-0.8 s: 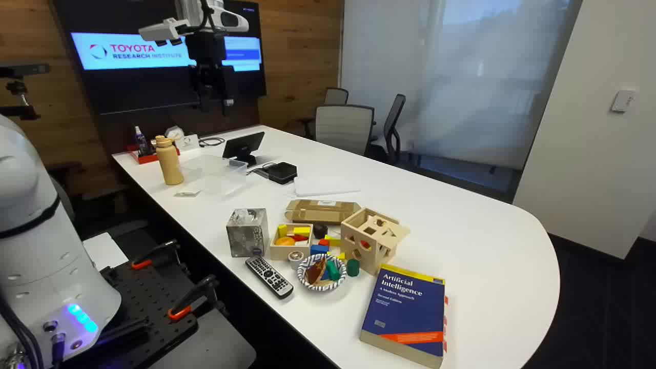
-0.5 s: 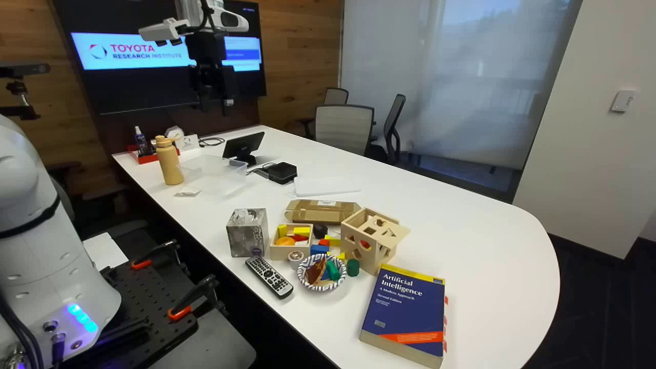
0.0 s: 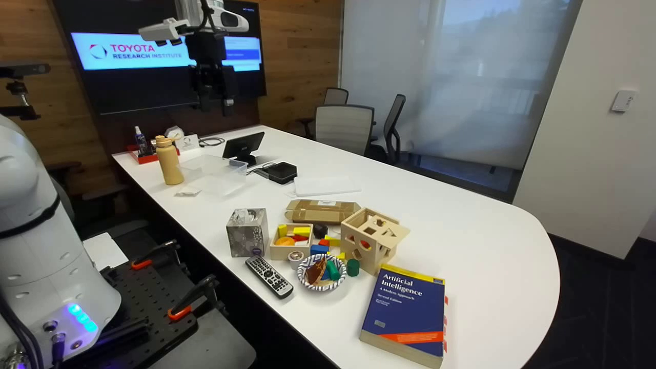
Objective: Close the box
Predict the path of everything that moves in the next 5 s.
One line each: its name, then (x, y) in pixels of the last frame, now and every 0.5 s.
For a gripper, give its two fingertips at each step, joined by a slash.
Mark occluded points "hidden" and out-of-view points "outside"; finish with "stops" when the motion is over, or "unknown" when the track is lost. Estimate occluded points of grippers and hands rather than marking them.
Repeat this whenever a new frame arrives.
gripper: (230, 116)/(208, 112) (246, 113)/(223, 110) (324, 127)/(297, 122) (384, 167)/(355, 157) (415, 222)/(386, 207) (416, 235)/(389, 219) (419, 245)/(393, 228) (417, 255)/(394, 238) (419, 258)/(396, 240) (411, 254)/(390, 236) (402, 244)/(382, 227)

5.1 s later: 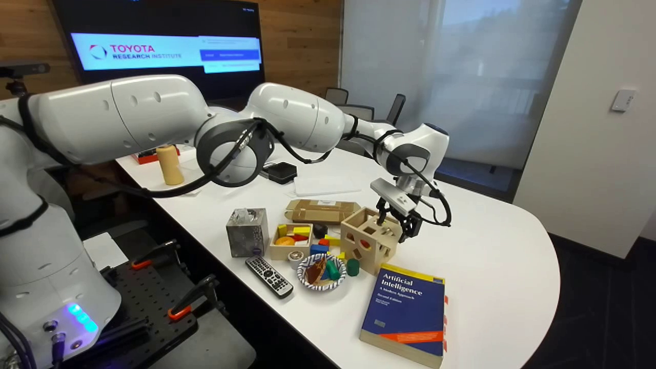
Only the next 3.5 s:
wooden lid with shape cutouts: (381, 229) (380, 228) (380, 228) (380, 228) (378, 227) (375, 225) (371, 223) (367, 222)
gripper: (401, 242)/(381, 224) (398, 237)/(379, 220) (398, 236)/(379, 219) (402, 239)/(383, 222) (400, 243)/(380, 225) (395, 238)/(376, 221) (388, 232)/(370, 216) (390, 229)/(371, 213)

